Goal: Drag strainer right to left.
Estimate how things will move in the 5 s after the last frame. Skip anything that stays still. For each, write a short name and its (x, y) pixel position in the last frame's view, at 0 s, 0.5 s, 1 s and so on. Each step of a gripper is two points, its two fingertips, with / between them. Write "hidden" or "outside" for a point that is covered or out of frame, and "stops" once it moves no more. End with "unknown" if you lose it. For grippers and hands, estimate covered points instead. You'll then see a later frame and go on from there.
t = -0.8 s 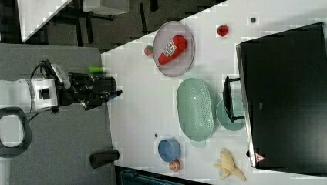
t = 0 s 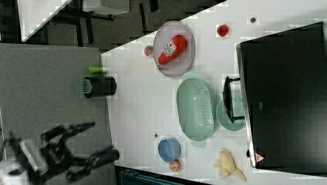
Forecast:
green oval strainer: (195, 110) (195, 110) (195, 110) (194, 109) (191, 109) (187, 108) (174, 108) (166, 110) (160, 112) (154, 113) (147, 114)
black two-finger gripper: (95, 124)/(112, 148) (140, 112)/(151, 134) (183, 100)/(188, 121) (189, 96)/(194, 116) (186, 99)/(191, 119) (183, 102)/(186, 122) (173, 103)/(176, 121) (165, 103)/(167, 121) (157, 104)/(159, 121) (152, 104)/(154, 121) (148, 104)/(149, 121)

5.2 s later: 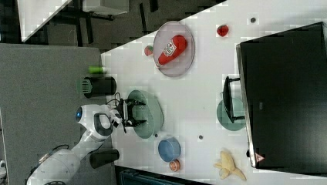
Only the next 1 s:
black two-finger gripper: (146, 104)/(147, 121) (144, 108)/(145, 125) (142, 112)/(142, 129)

